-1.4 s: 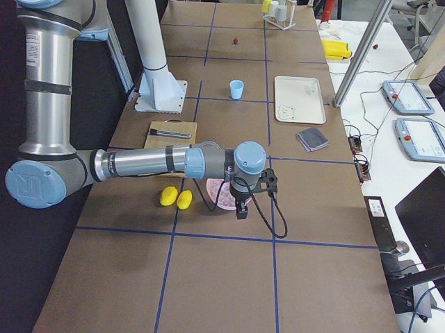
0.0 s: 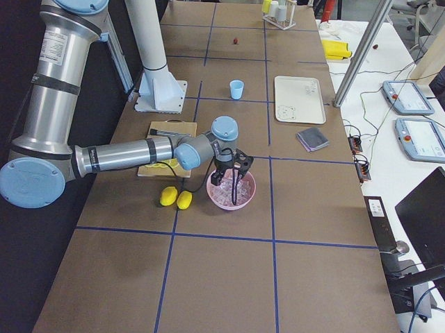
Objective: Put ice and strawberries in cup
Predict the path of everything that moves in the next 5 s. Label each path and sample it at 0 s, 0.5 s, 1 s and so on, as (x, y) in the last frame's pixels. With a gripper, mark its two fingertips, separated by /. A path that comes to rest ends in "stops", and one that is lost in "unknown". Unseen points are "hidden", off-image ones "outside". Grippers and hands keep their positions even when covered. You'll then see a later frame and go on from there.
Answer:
clear ice cube: (217, 187) (217, 187) (217, 187) (217, 187) (217, 187) (217, 187) (217, 187) (217, 187) (217, 187) (217, 171) (226, 133)
robot's right gripper: (228, 168)/(219, 183) (226, 169)/(217, 183) (231, 174)/(221, 188) (231, 176)/(221, 189) (230, 176)/(221, 189) (229, 177)/(220, 189) (228, 179)/(220, 190) (227, 180)/(220, 190) (224, 183)/(221, 187) (224, 175)/(221, 179) (238, 130)/(235, 133)

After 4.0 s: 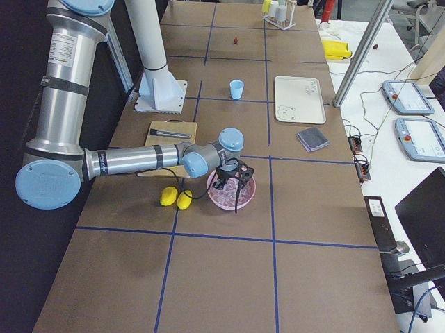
clear ice cube: (217, 187) (217, 171) (227, 131) (237, 89) (238, 74) (235, 77) (233, 80) hidden hidden hidden hidden
robot's left gripper: outside outside outside outside outside outside outside (244, 2)/(241, 7) (246, 10)/(244, 14) stops
robot's right gripper: (224, 184)/(221, 187) (224, 174)/(221, 178) (238, 127)/(235, 131) (247, 85)/(244, 88) (245, 74)/(242, 76) (240, 77)/(237, 80) (240, 77)/(234, 83) (254, 84)/(246, 93) (265, 115)/(258, 127) (259, 149)/(250, 159) (255, 164)/(242, 172)

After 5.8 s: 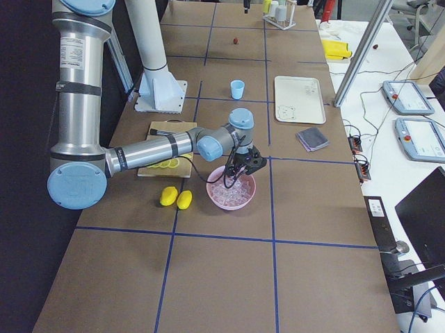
clear ice cube: (225, 182) (225, 182) (225, 182) (225, 182) (225, 182) (224, 180) (223, 164) (222, 130) (221, 97) (224, 83) (229, 80)
robot's right gripper: (252, 169)/(235, 178) (248, 174)/(233, 182) (245, 177)/(231, 184) (242, 178)/(229, 185) (240, 179)/(229, 186) (237, 181)/(232, 184) (239, 173)/(234, 176) (239, 138)/(235, 141) (231, 98)/(229, 101) (231, 78)/(229, 81) (237, 77)/(235, 80)

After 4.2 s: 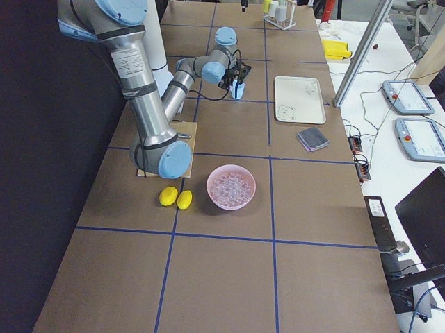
clear ice cube: (221, 86) (226, 82) (230, 79) hidden hidden hidden hidden hidden hidden hidden hidden
robot's right gripper: (230, 87)/(228, 90) (233, 77)/(231, 80) (237, 78)/(235, 81) (239, 76)/(234, 82) (243, 73)/(235, 85) (249, 87)/(240, 100) (250, 116)/(245, 131) (246, 147)/(248, 163) (236, 169)/(242, 184) (233, 179)/(237, 194) (232, 184)/(235, 198)

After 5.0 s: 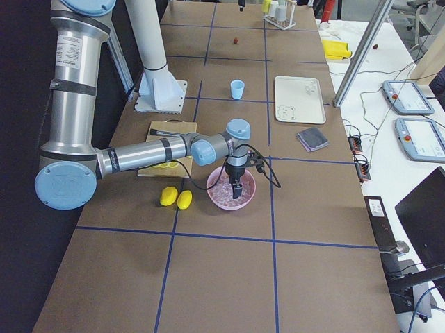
clear ice cube: (234, 197) (234, 197) (234, 197) (234, 197) (235, 192) (238, 170) (240, 131) (239, 101) (232, 87) (231, 82) (231, 81)
robot's right gripper: (232, 183)/(235, 198) (231, 186)/(235, 199) (232, 187)/(234, 199) (232, 190)/(233, 198) (232, 190)/(233, 194) (237, 168)/(238, 172) (248, 127)/(247, 131) (242, 92)/(241, 96) (238, 83)/(236, 86) (236, 79)/(235, 82) (238, 80)/(237, 83)

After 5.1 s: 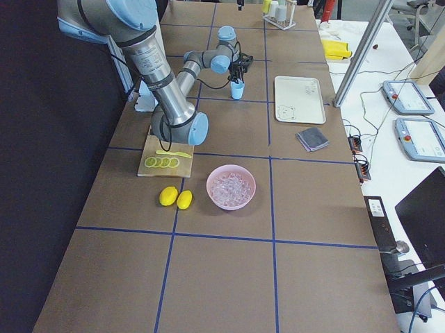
red strawberry: hidden hidden hidden (235, 41) (235, 41) (235, 41) (235, 41) (235, 41) (237, 43) (240, 46) (241, 53)
robot's left gripper: (240, 8)/(237, 13) (239, 8)/(237, 13) (239, 9)/(237, 13) (240, 11)/(238, 17) (235, 24)/(234, 30) (235, 33)/(234, 40) (235, 37)/(234, 44) (234, 38)/(233, 45) (234, 42)/(233, 44) (235, 43)/(235, 45) (238, 57)/(238, 59)
robot's right gripper: (238, 80)/(237, 83) (240, 76)/(235, 85) (246, 78)/(240, 90) (254, 107)/(250, 121) (256, 137)/(254, 155) (257, 155)/(258, 174) (258, 155)/(258, 175) (258, 155)/(259, 174) (258, 154)/(259, 174) (256, 153)/(257, 173) (254, 154)/(255, 174)

